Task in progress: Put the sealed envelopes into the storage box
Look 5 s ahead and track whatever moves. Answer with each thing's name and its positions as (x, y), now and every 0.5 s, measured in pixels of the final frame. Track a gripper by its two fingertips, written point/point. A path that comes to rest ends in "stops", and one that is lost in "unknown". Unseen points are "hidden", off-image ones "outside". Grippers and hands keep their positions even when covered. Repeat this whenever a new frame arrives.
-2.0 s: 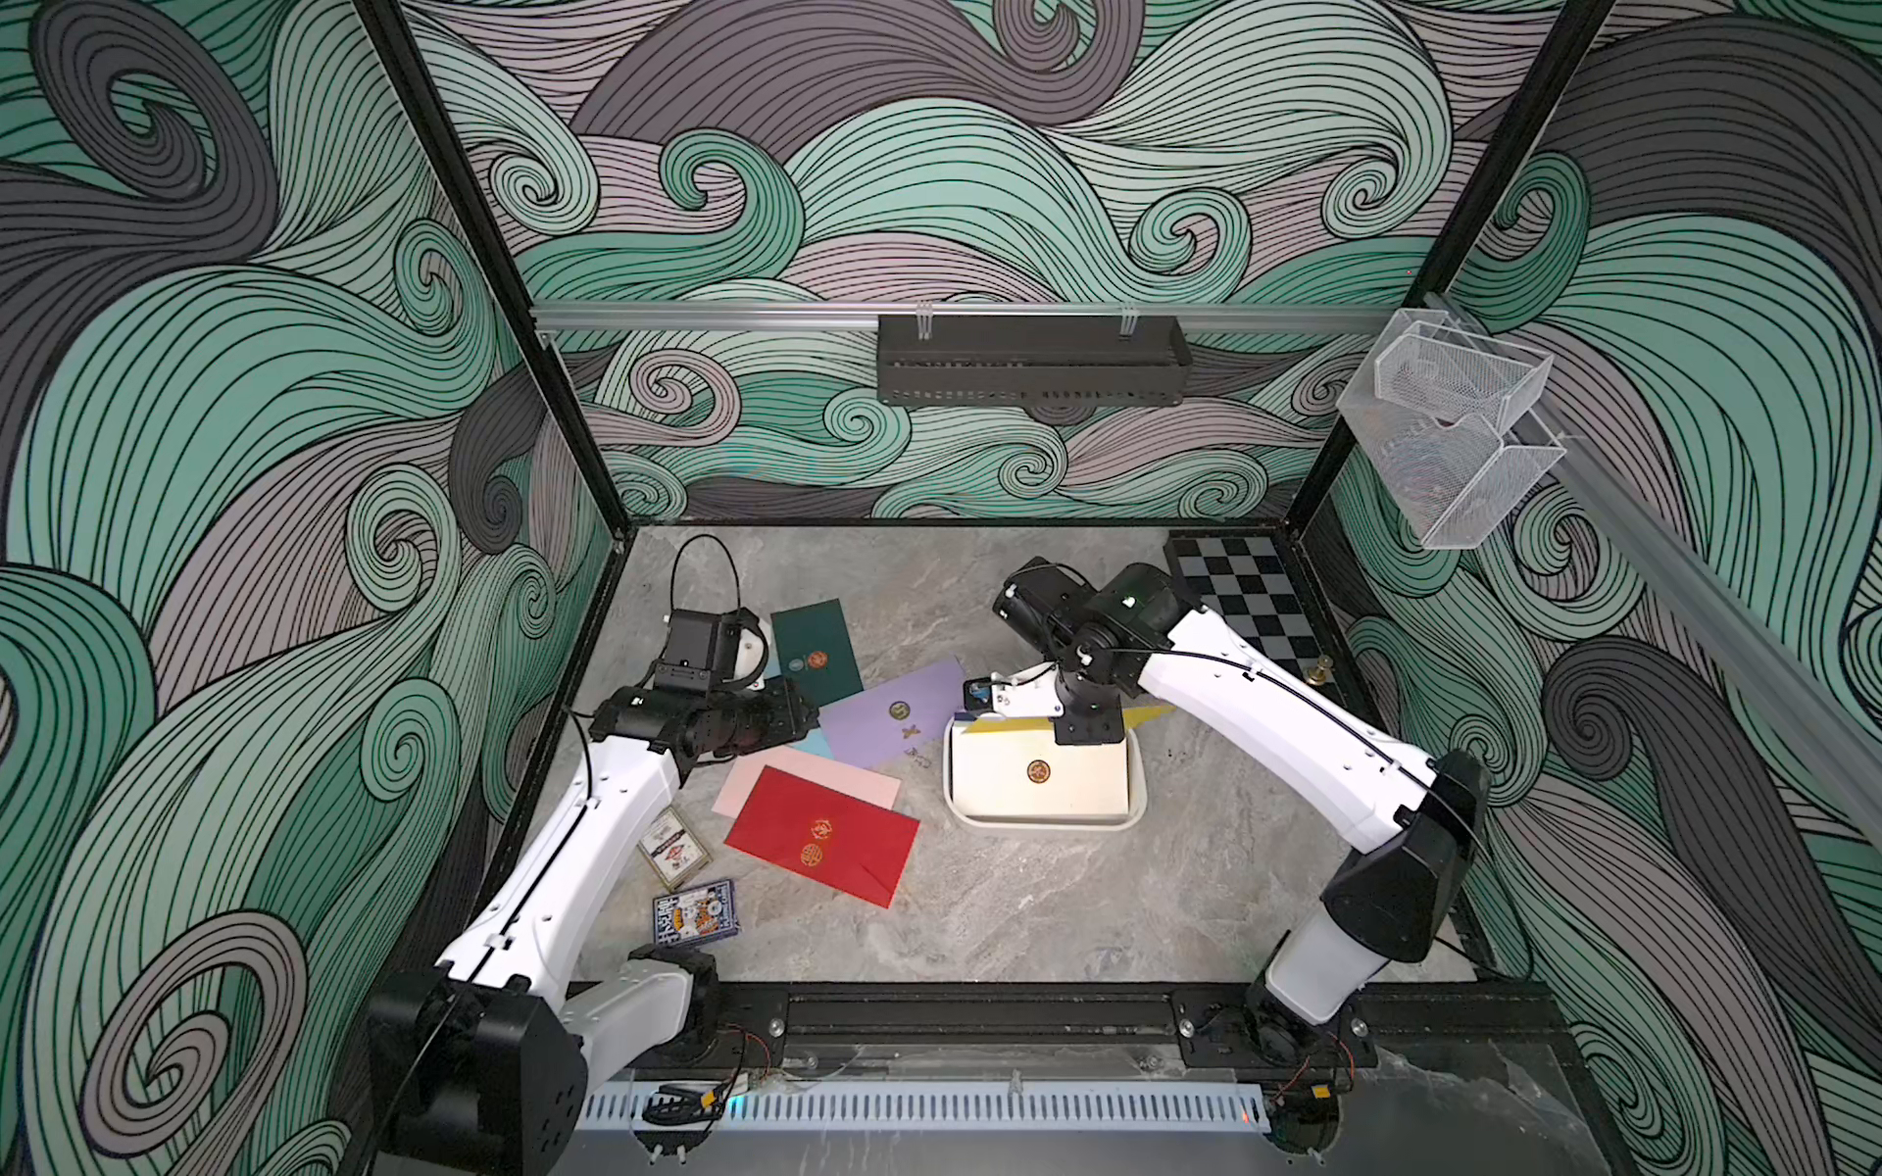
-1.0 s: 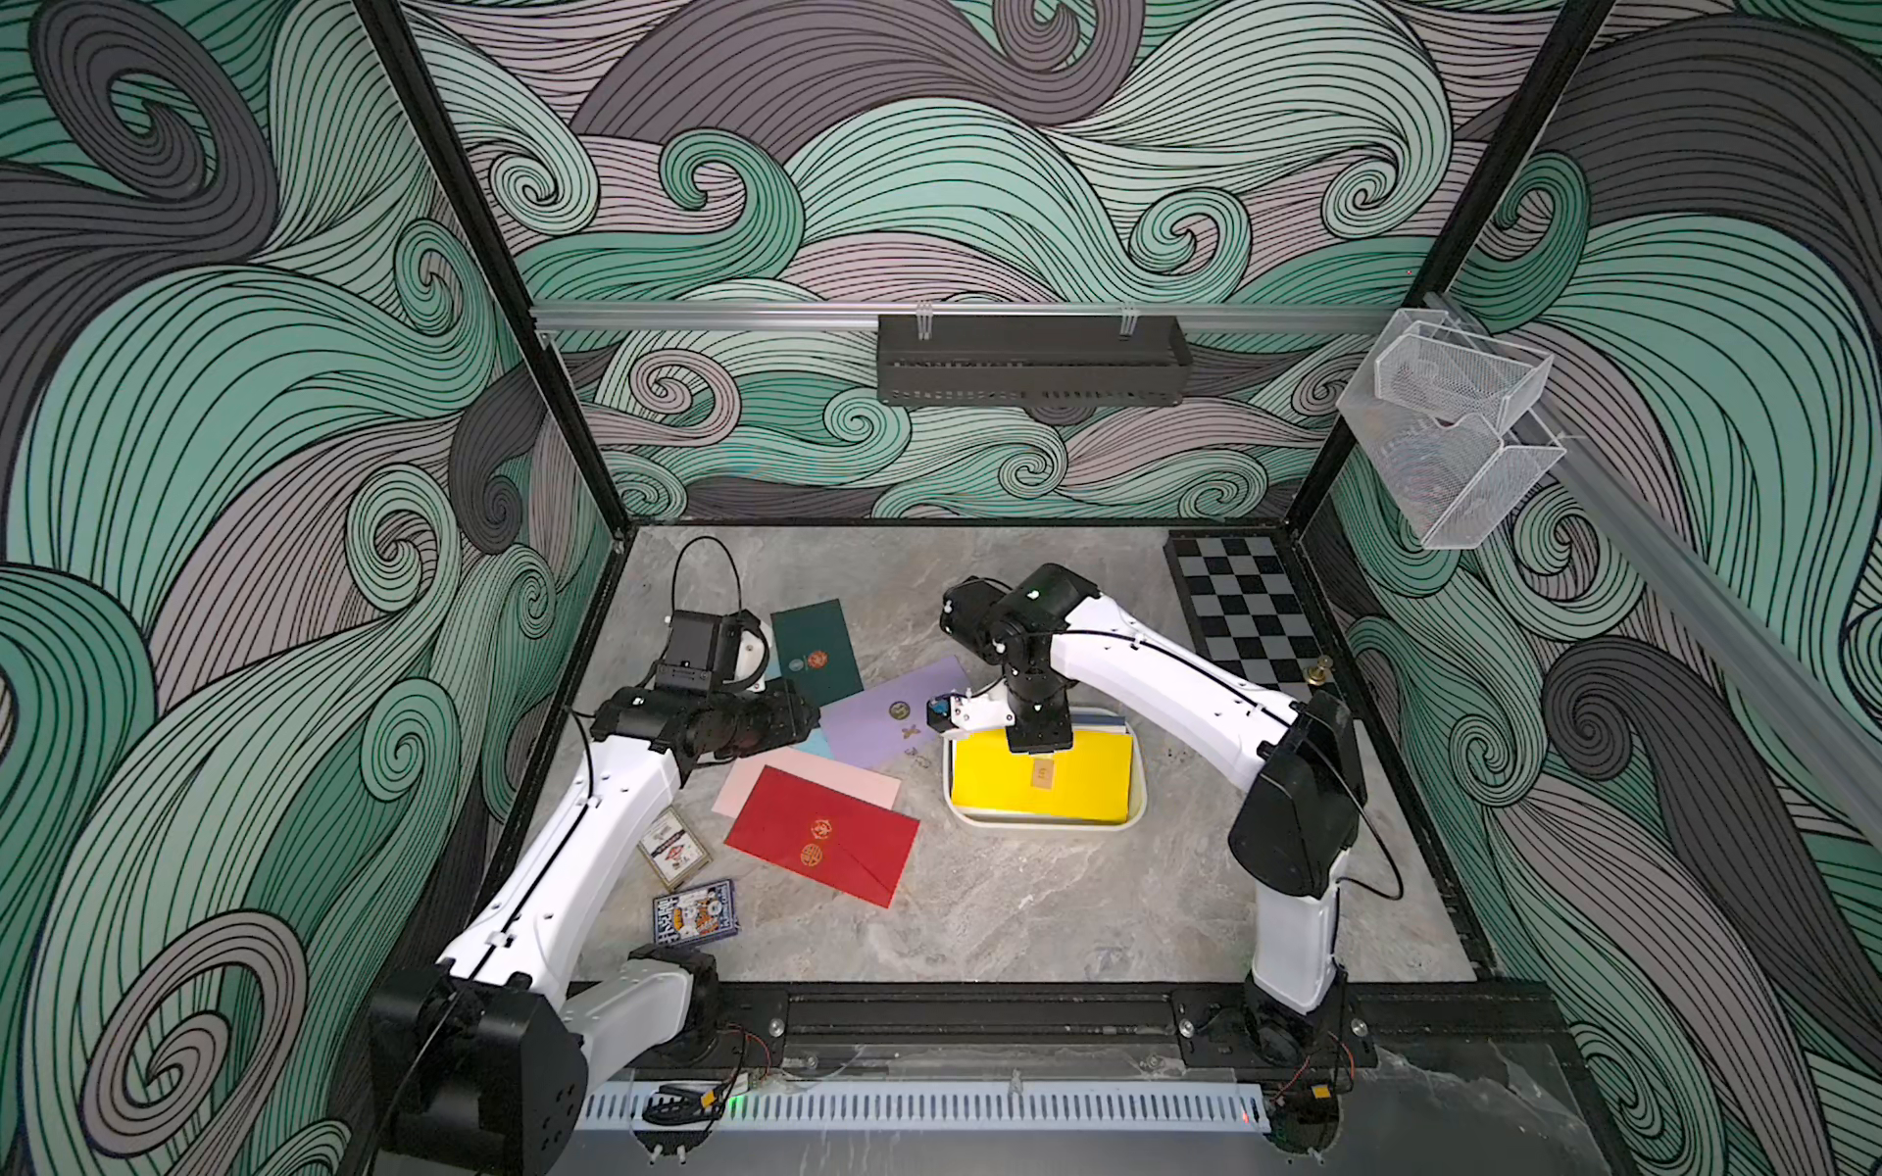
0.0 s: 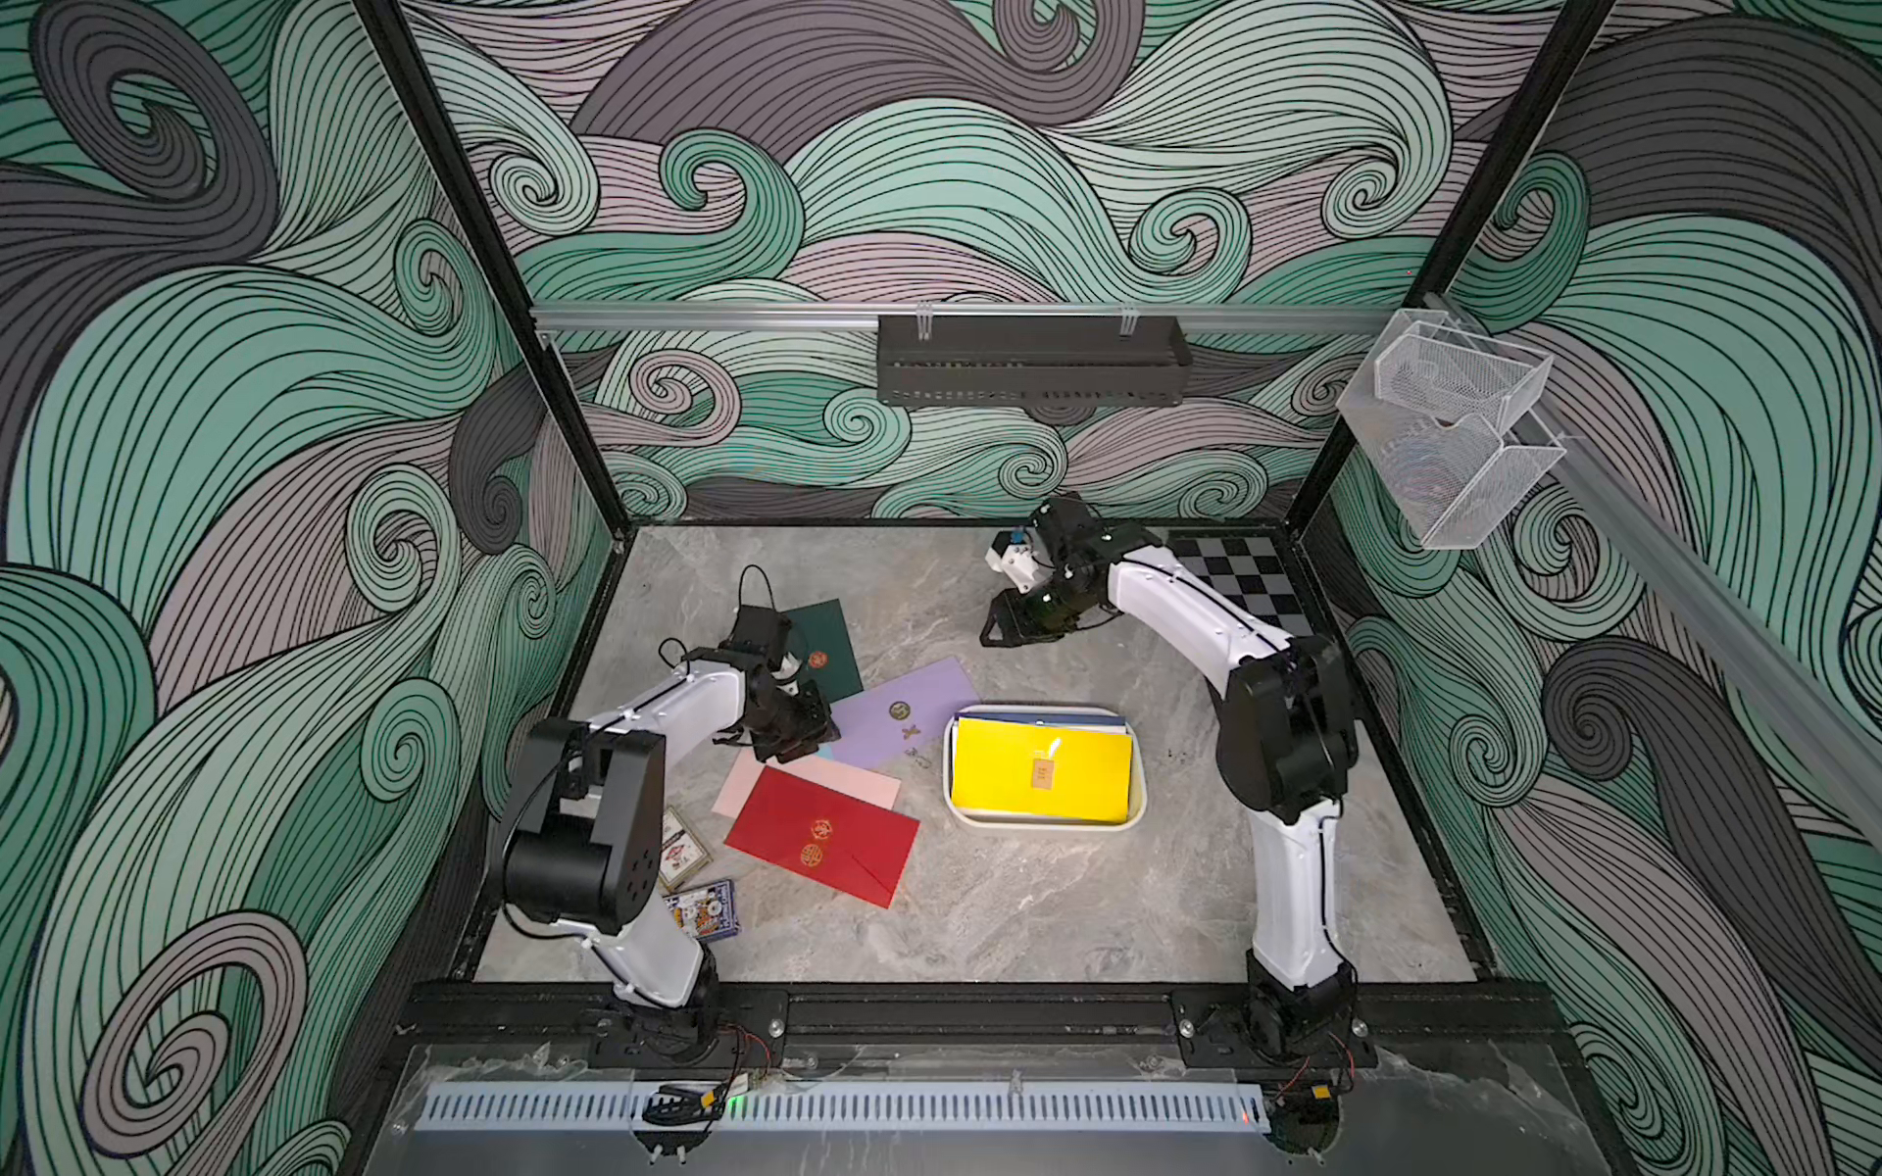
lavender envelope: (897, 714) (897, 714) (896, 711) (894, 699) (895, 696) (898, 681) (914, 674) (946, 704) (935, 722) (930, 706) (941, 662)
left gripper: (823, 747)/(841, 729) (818, 736)/(844, 716) (818, 732)/(844, 714) (821, 731)/(847, 711) (823, 729)/(847, 711) (827, 703)/(848, 684) (846, 676)/(868, 650) (881, 704)/(913, 667) (903, 729)/(931, 706) (901, 724)/(918, 709) (922, 689)/(929, 676)
right gripper: (982, 638)/(1006, 644) (960, 656)/(984, 661) (945, 661)/(970, 669) (925, 642)/(955, 658) (922, 628)/(953, 647) (931, 636)/(952, 645) (953, 637)/(962, 643) (987, 671)/(997, 677) (979, 689)/(992, 695) (984, 694)/(1000, 705) (1005, 646)/(1011, 689)

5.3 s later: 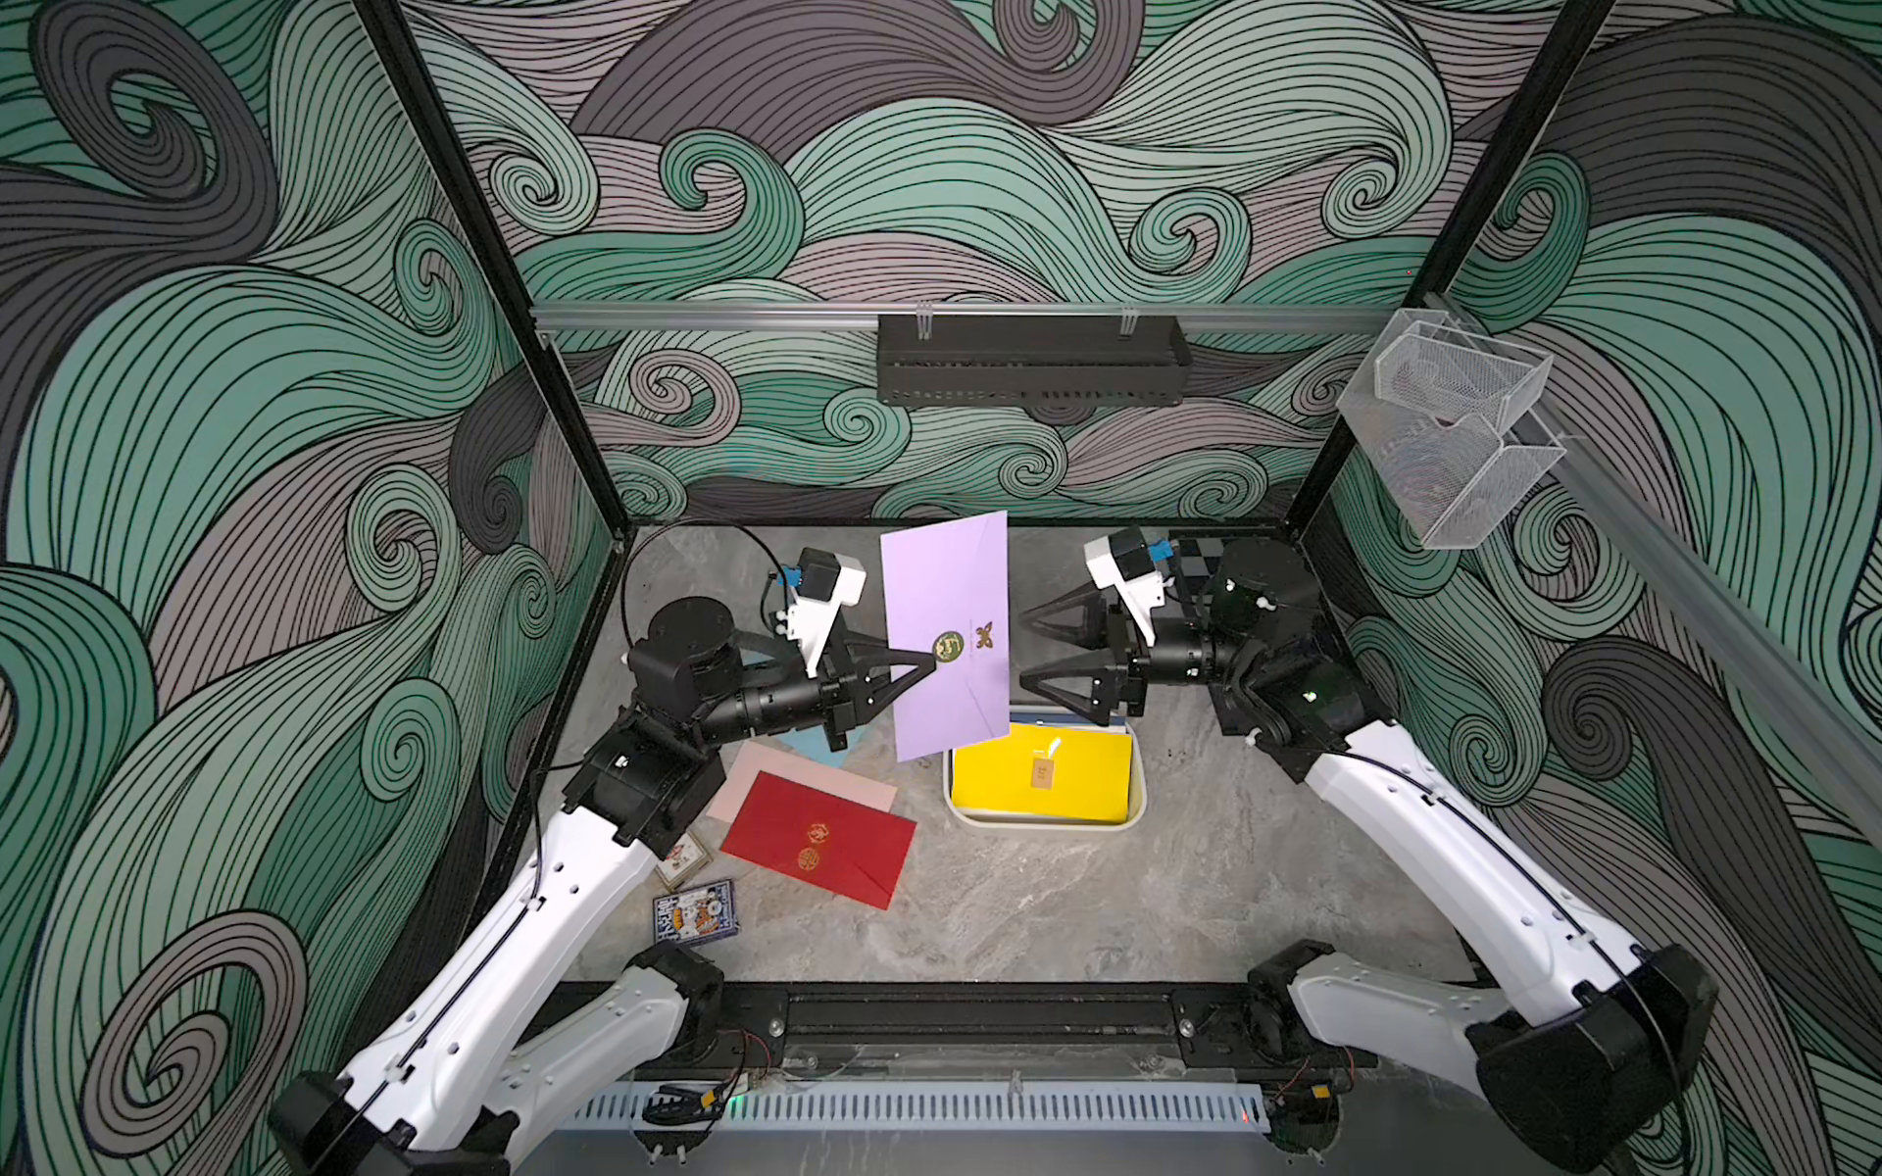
lavender envelope: (947, 635) (953, 636) (959, 638) (1023, 661) (1041, 732) (1041, 751) (1041, 769) stops
dark green envelope: (820, 661) (820, 661) (820, 661) (820, 661) (820, 661) (820, 661) (820, 661) (820, 661) (820, 661) (824, 661) (862, 663)
left gripper: (935, 667)/(935, 656) (938, 677)/(940, 661) (938, 691)/(944, 670) (829, 764)/(841, 717) (823, 776)/(838, 729) (823, 776)/(838, 729) (823, 776)/(838, 729) (823, 776)/(838, 729) (805, 708)/(829, 680) (800, 679)/(826, 657) (829, 669)/(856, 649)
right gripper: (1017, 617)/(1017, 679) (1001, 637)/(997, 682) (985, 641)/(988, 650) (1032, 661)/(1041, 670) (1070, 735)/(1082, 738) (1062, 740)/(1077, 742) (1054, 746)/(1071, 746) (1041, 726)/(1070, 728) (1071, 610)/(1101, 636) (1052, 579)/(1083, 606) (1000, 600)/(1029, 621)

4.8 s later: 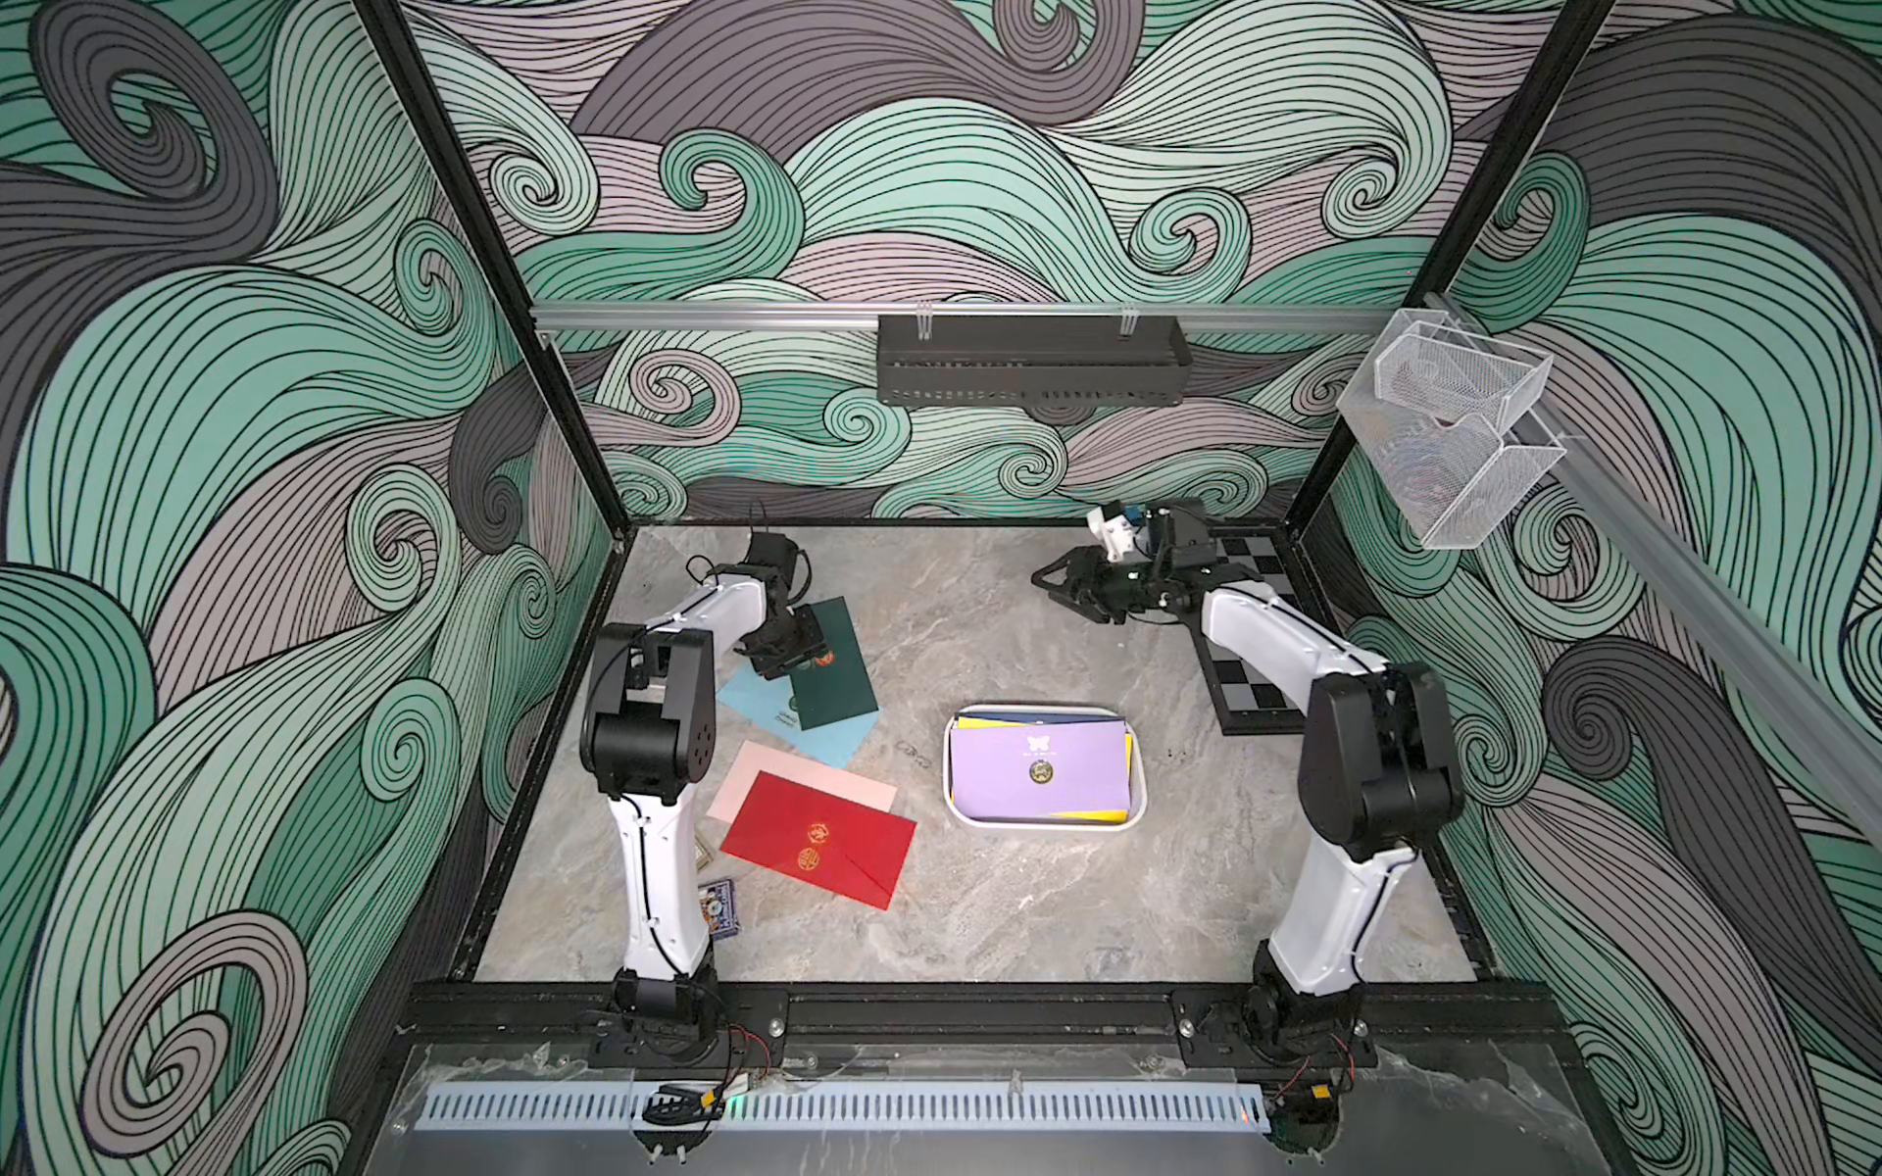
dark green envelope: (826, 661) (914, 664) (926, 673) (925, 674) (924, 675) (925, 676) (933, 674) (937, 673) (933, 673) (950, 676) (972, 679)
light blue envelope: (800, 709) (873, 706) (888, 714) (887, 717) (886, 719) (885, 720) (885, 720) (887, 721) (890, 723) (897, 690) (904, 649)
left gripper: (800, 670)/(826, 650) (873, 667)/(900, 647) (888, 670)/(912, 653) (886, 672)/(910, 655) (884, 675)/(907, 657) (882, 677)/(905, 659) (880, 680)/(902, 659) (884, 696)/(908, 675) (895, 731)/(928, 718) (888, 707)/(919, 692) (876, 669)/(903, 649)
right gripper: (1032, 576)/(1064, 600) (953, 635)/(976, 653) (968, 650)/(979, 670) (962, 652)/(977, 672) (957, 654)/(975, 675) (952, 654)/(973, 675) (947, 648)/(969, 670) (942, 637)/(965, 659) (936, 621)/(960, 639) (965, 632)/(989, 649) (1001, 649)/(1027, 667)

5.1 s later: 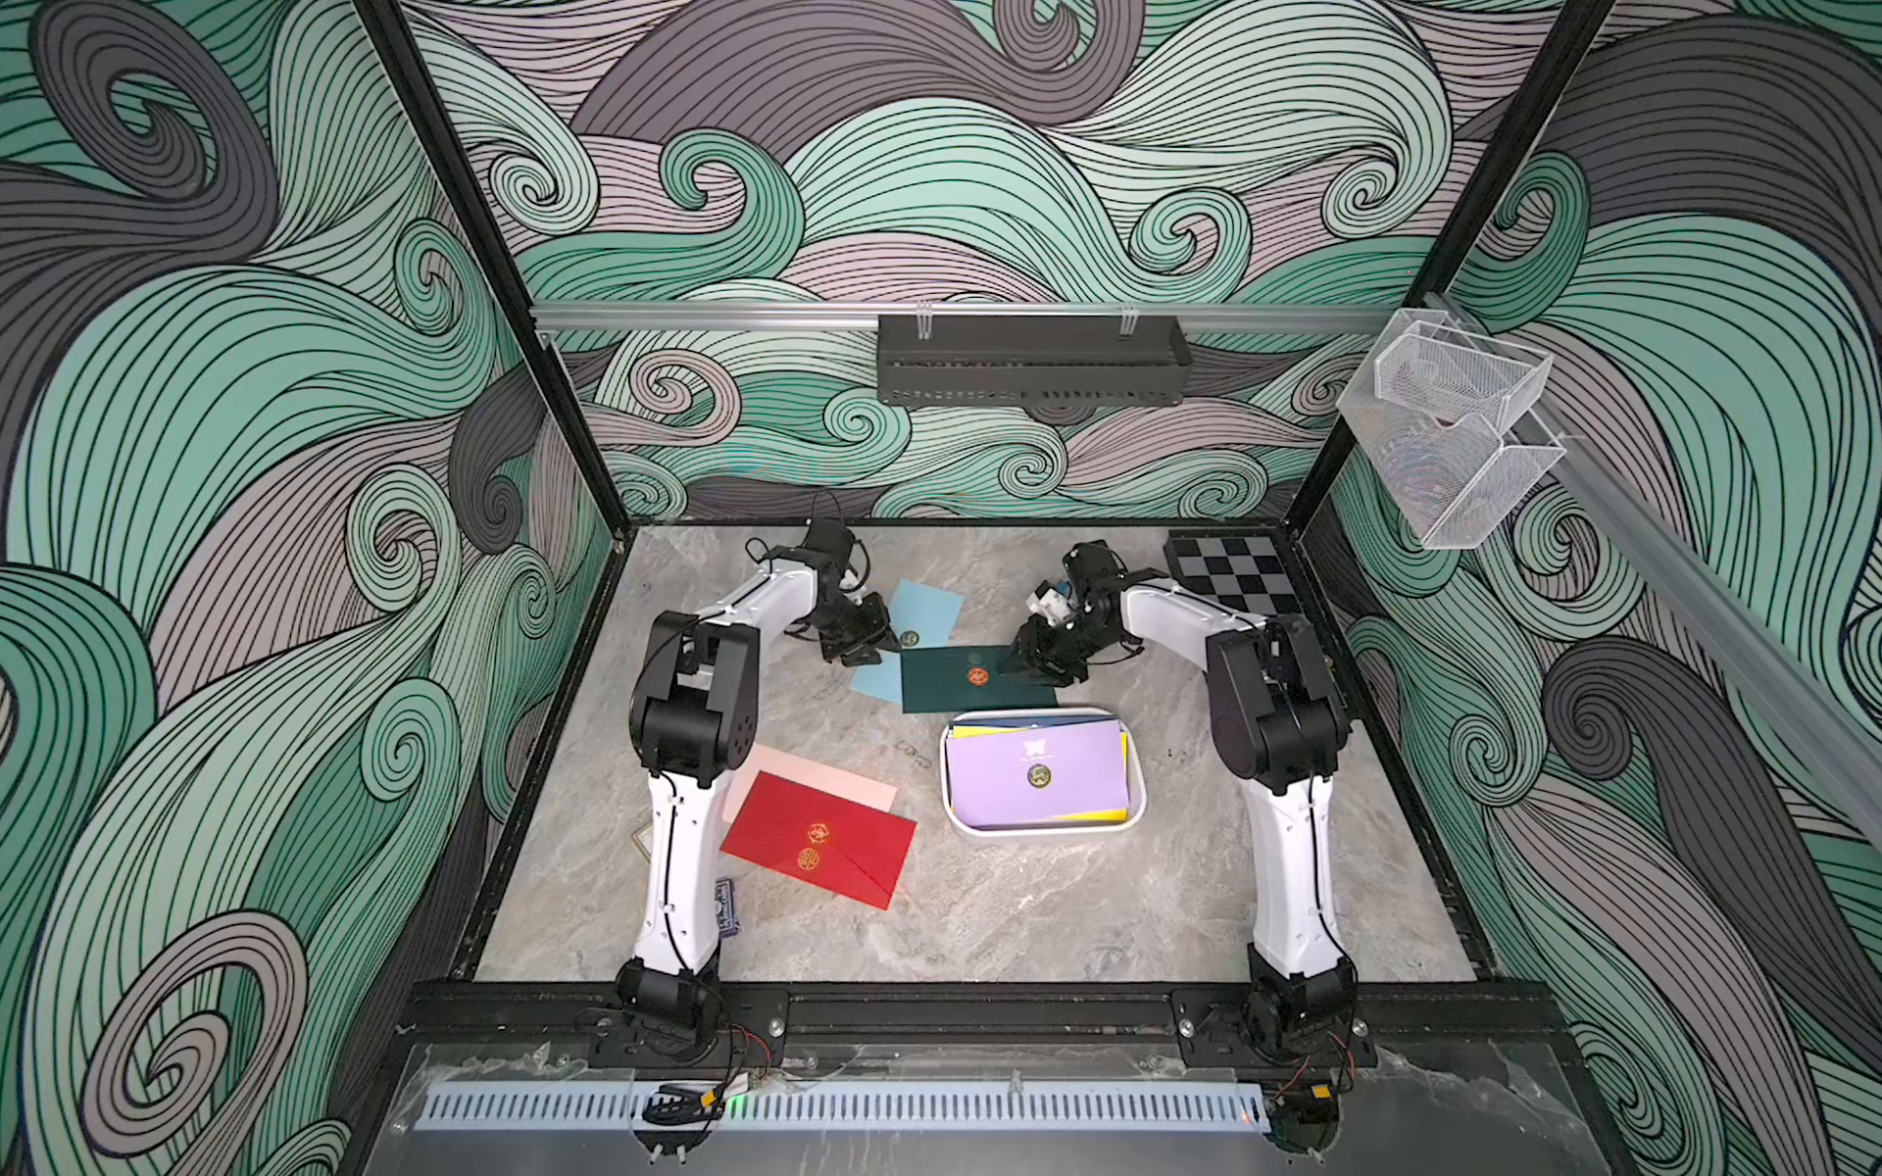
dark green envelope: (976, 679) (972, 679) (970, 679) (970, 679) (971, 679) (973, 679) (973, 683) (963, 680) (920, 679) stops
light blue envelope: (906, 641) (906, 641) (906, 641) (906, 641) (906, 641) (906, 641) (904, 650) (905, 663) (885, 688) stops
left gripper: (873, 661)/(900, 641) (882, 678)/(908, 658) (885, 685)/(912, 664) (885, 685)/(912, 664) (886, 685)/(912, 664) (887, 685)/(914, 664) (883, 694)/(909, 675) (876, 710)/(900, 693) (865, 741)/(891, 723) (873, 644)/(900, 629) (867, 670)/(894, 653)
right gripper: (1009, 653)/(1035, 670) (1021, 648)/(1046, 668) (1027, 648)/(1050, 668) (1028, 649)/(1050, 670) (1023, 648)/(1045, 669) (1009, 643)/(1034, 666) (1010, 646)/(1036, 668) (1011, 641)/(1037, 661) (956, 617)/(982, 635) (979, 635)/(1003, 659) (968, 656)/(988, 679)

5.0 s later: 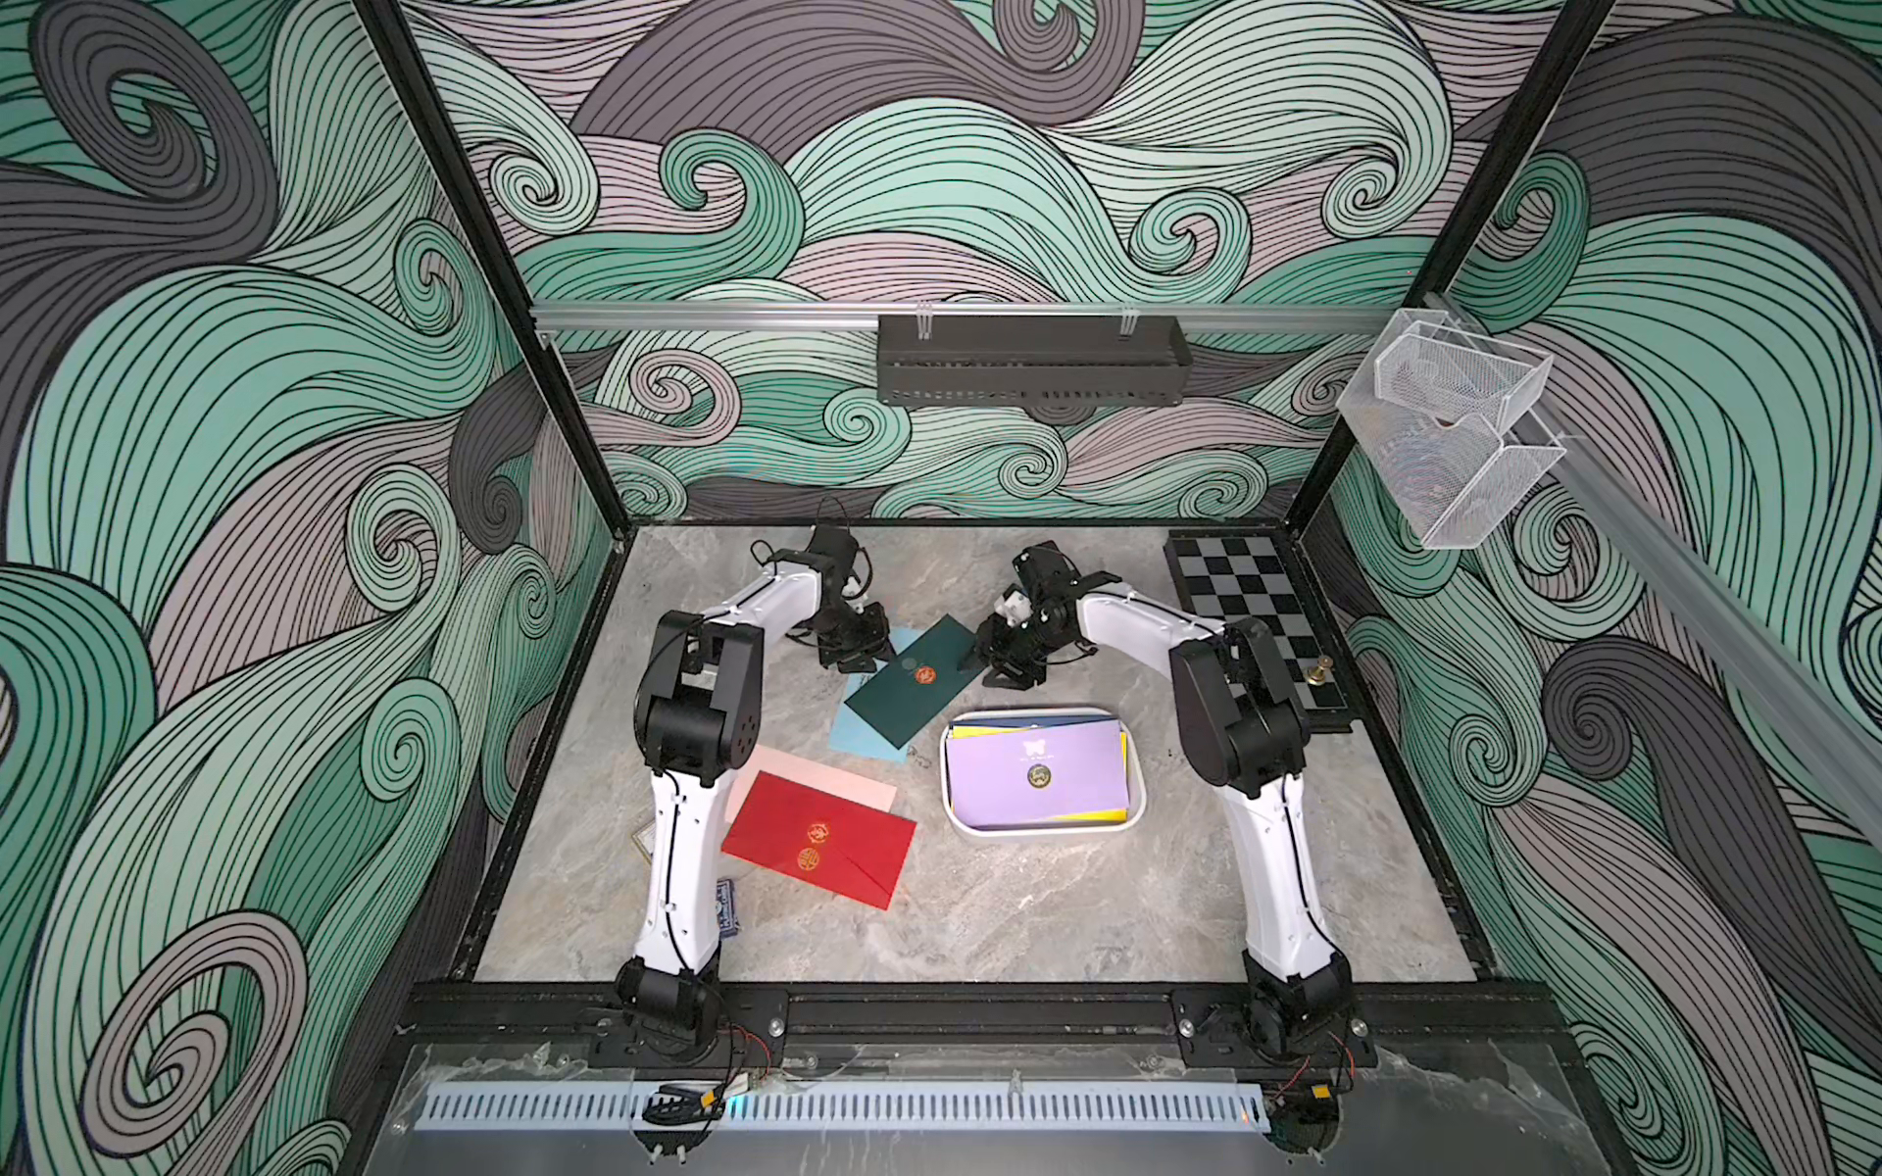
light blue envelope: (879, 691) (881, 720) (882, 731) (882, 729) (883, 724) (886, 715) stops
right gripper: (968, 656)/(988, 679) (942, 643)/(965, 664) (930, 643)/(956, 665) (927, 650)/(956, 674) (935, 652)/(961, 675) (944, 650)/(970, 670) (944, 650)/(971, 670) (944, 650)/(973, 670) (960, 640)/(985, 661) (953, 638)/(979, 659) (943, 640)/(970, 661)

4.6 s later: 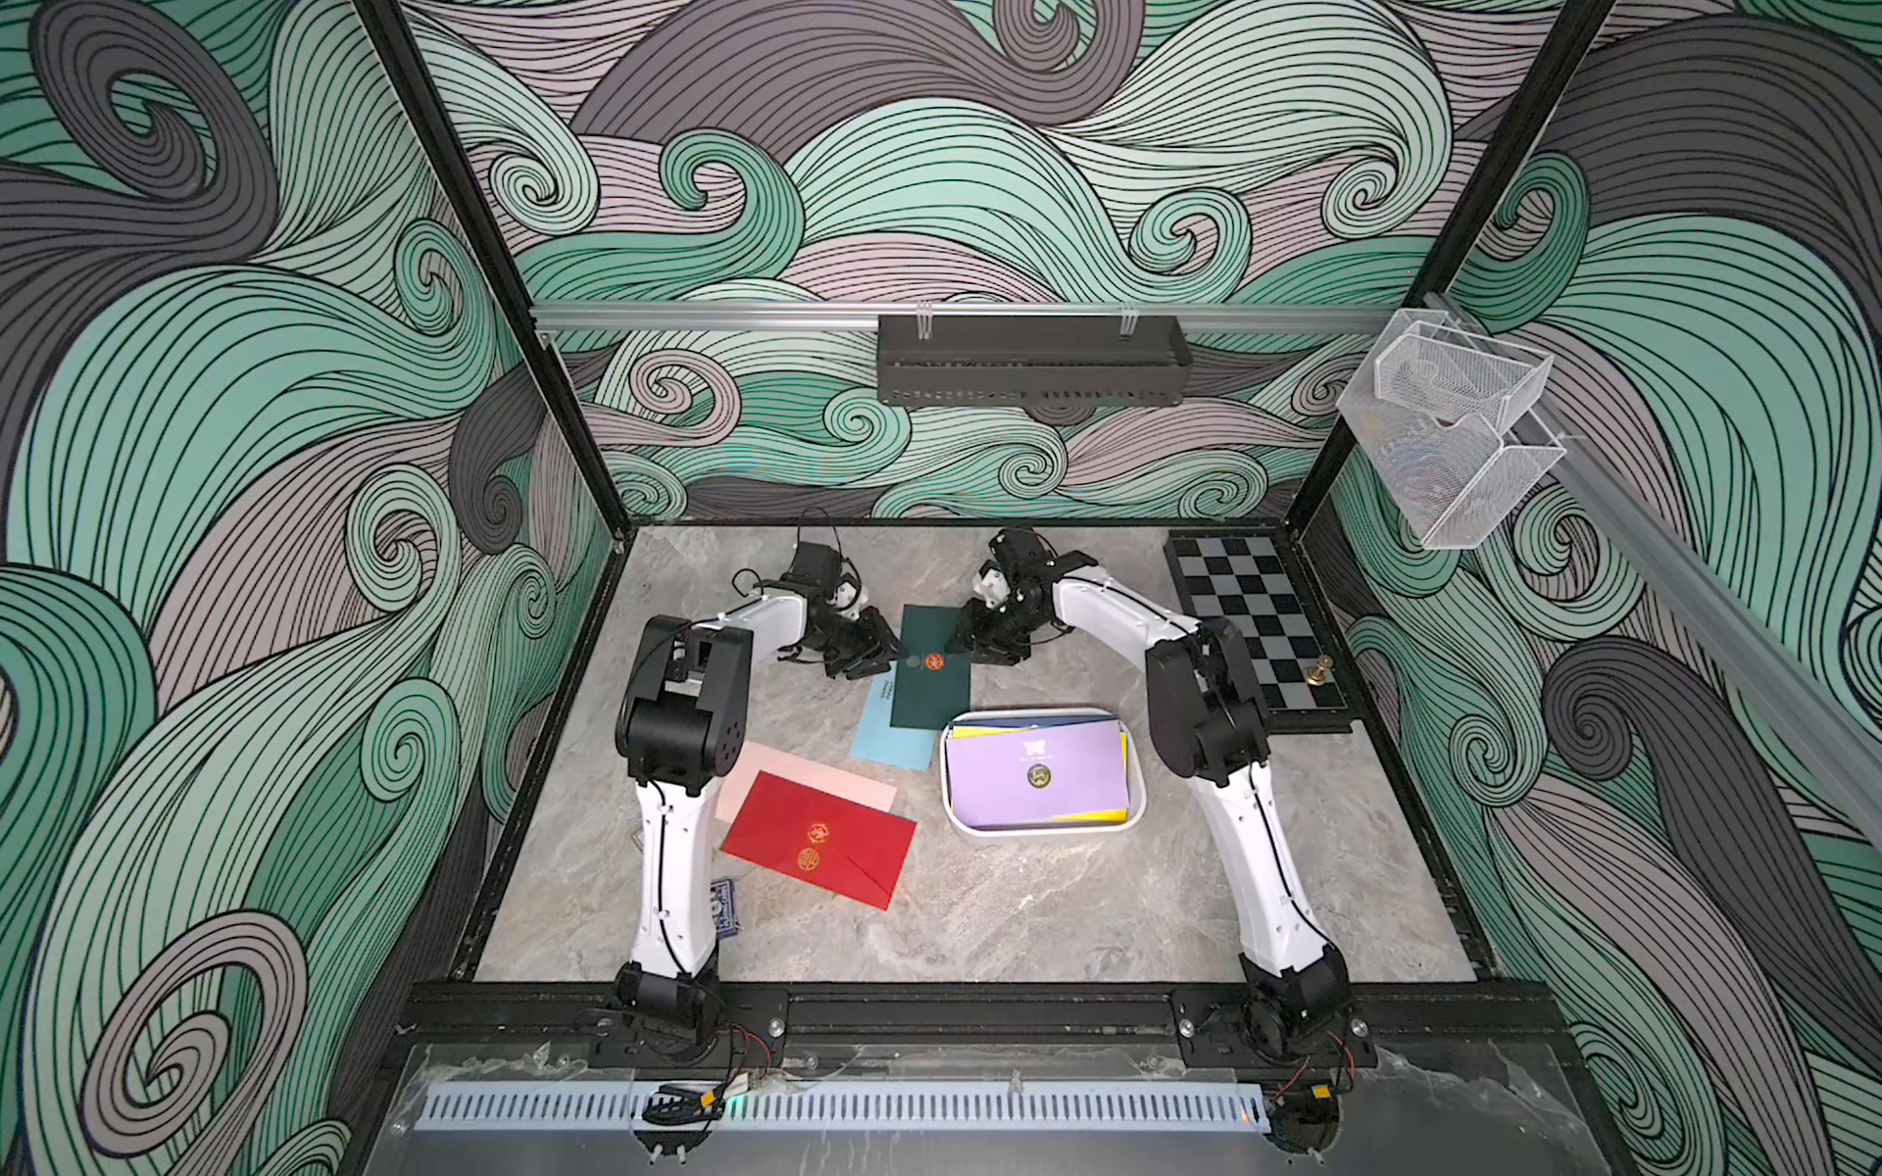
dark green envelope: (932, 667) (921, 667) (911, 667) (894, 616) (983, 626) (1039, 712) (1040, 746) (1038, 773) stops
left gripper: (879, 670)/(906, 653) (885, 672)/(906, 657) (890, 673)/(906, 661) (886, 617)/(899, 607) (970, 636)/(982, 627) (1033, 717)/(1045, 710) (1037, 742)/(1049, 739) (1035, 753)/(1049, 750) (999, 746)/(1021, 741) (917, 723)/(941, 711) (835, 700)/(862, 682)
right gripper: (950, 638)/(976, 659) (942, 641)/(968, 661) (934, 643)/(960, 664) (977, 623)/(1003, 643) (1096, 695)/(1125, 720) (1149, 729)/(1176, 760) (1153, 732)/(1182, 764) (1153, 734)/(1180, 764) (1116, 724)/(1144, 751) (1026, 696)/(1056, 716) (935, 667)/(968, 682)

